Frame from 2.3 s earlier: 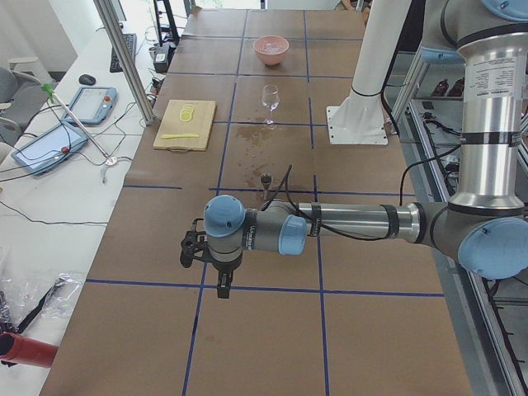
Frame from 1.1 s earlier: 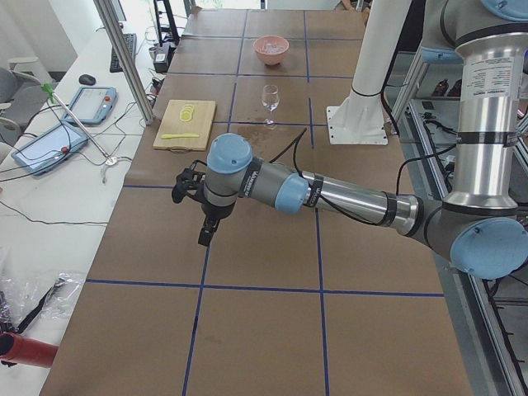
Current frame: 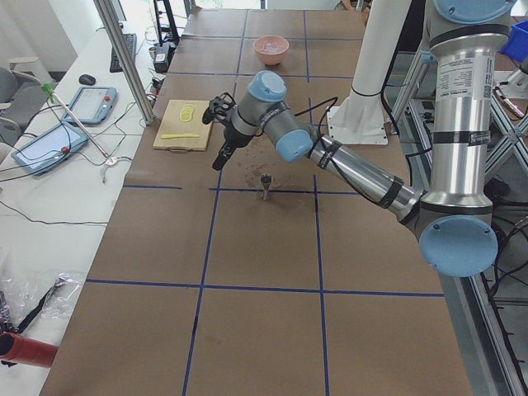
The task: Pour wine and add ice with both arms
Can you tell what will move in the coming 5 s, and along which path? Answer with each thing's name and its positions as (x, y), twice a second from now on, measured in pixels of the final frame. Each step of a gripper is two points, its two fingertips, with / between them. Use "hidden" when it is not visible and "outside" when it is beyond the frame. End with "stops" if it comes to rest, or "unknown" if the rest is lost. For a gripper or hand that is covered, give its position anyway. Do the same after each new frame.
robot's left gripper: (214, 170)/(227, 150) (244, 166)/(249, 146) (266, 177)/(267, 157) (282, 184)/(280, 164) (289, 187)/(286, 169) (283, 191)/(280, 174) (277, 192)/(275, 175) (276, 191)/(275, 175) (276, 190)/(274, 175) (274, 194)/(272, 178) (269, 195)/(267, 180)

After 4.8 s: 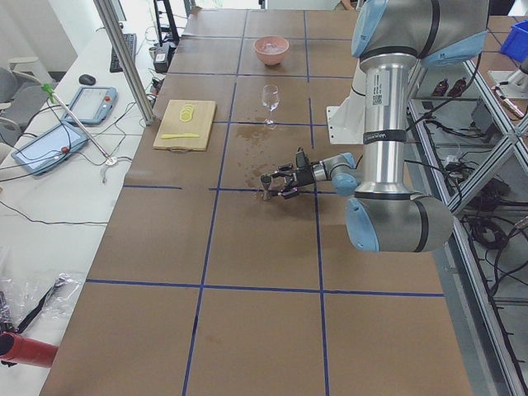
steel jigger: (266, 186) (266, 186) (266, 186) (266, 186) (266, 185) (266, 185) (264, 180) (262, 175) (258, 167) (254, 157) (250, 140)
robot's left gripper: (270, 195)/(269, 179) (268, 197)/(266, 182) (266, 196)/(264, 183) (262, 196)/(261, 186) (261, 196)/(260, 187) (260, 190)/(260, 185) (259, 185)/(259, 181) (257, 179)/(257, 176) (254, 173)/(254, 169) (246, 160)/(246, 156) (240, 142)/(240, 139)

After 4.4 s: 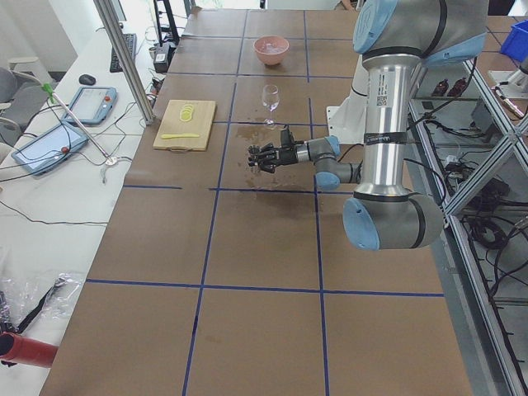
steel jigger: (254, 160) (251, 143) (248, 126) (248, 112) (254, 102) (260, 97) (266, 93) (268, 90) (269, 88) stops
robot's left gripper: (248, 163)/(248, 159) (240, 146)/(241, 142) (239, 129)/(240, 126) (241, 118)/(241, 114) (246, 108)/(247, 105) (252, 101)/(254, 98) (259, 98)/(261, 96) (264, 93)/(266, 91) stops
robot's right gripper: (262, 10)/(263, 6) (262, 12)/(264, 8) (262, 16)/(264, 12) (261, 22)/(263, 18) stops

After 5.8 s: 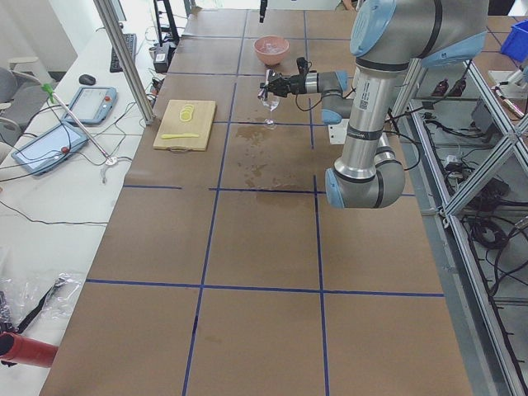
steel jigger: (266, 85) (266, 84) (266, 83) (266, 82) (267, 80) (268, 79) (268, 82) (267, 88) (263, 91) (260, 96) (254, 109)
robot's left gripper: (260, 87)/(262, 90) (260, 85)/(261, 88) (260, 83)/(261, 87) (261, 81)/(261, 85) (262, 80)/(263, 84) (263, 81)/(264, 84) (262, 83)/(263, 85) (260, 91)/(262, 91) (258, 95)/(260, 94) (253, 97)/(255, 96) (249, 111)/(251, 109)

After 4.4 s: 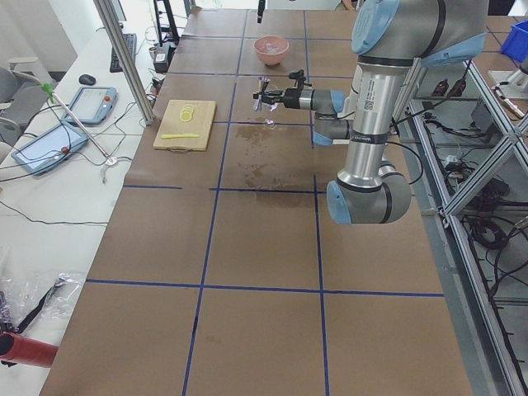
steel jigger: (261, 94) (255, 107) (250, 119) (248, 126) (246, 133) (245, 140) (244, 142) stops
robot's left gripper: (254, 96)/(256, 95) (250, 108)/(252, 107) (243, 122)/(246, 120) (242, 142)/(244, 140) (240, 145)/(242, 142) stops
robot's right gripper: (259, 25)/(261, 21) (259, 26)/(260, 21) (260, 27)/(261, 22) (260, 29)/(262, 24) (263, 35)/(264, 29) (267, 43)/(267, 36) (269, 49)/(270, 41) (270, 50)/(270, 43) (269, 51)/(270, 45) stops

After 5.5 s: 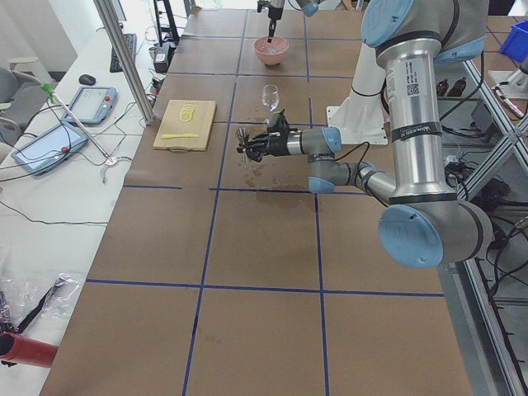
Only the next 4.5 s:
steel jigger: (243, 146) (245, 159) (249, 170) (255, 175) (262, 179) (265, 184) stops
robot's left gripper: (238, 151)/(240, 148) (238, 164)/(239, 160) (245, 174)/(245, 170) (252, 179)/(253, 175) (258, 183)/(258, 178) (259, 188)/(260, 183) (261, 188)/(261, 184) (261, 188)/(262, 184) (261, 191)/(262, 182) (264, 195)/(266, 178)
robot's right gripper: (269, 44)/(269, 42) (268, 40)/(268, 39) (268, 39)/(268, 37) (269, 37)/(269, 36) (269, 35)/(269, 34) (267, 32)/(267, 32) stops

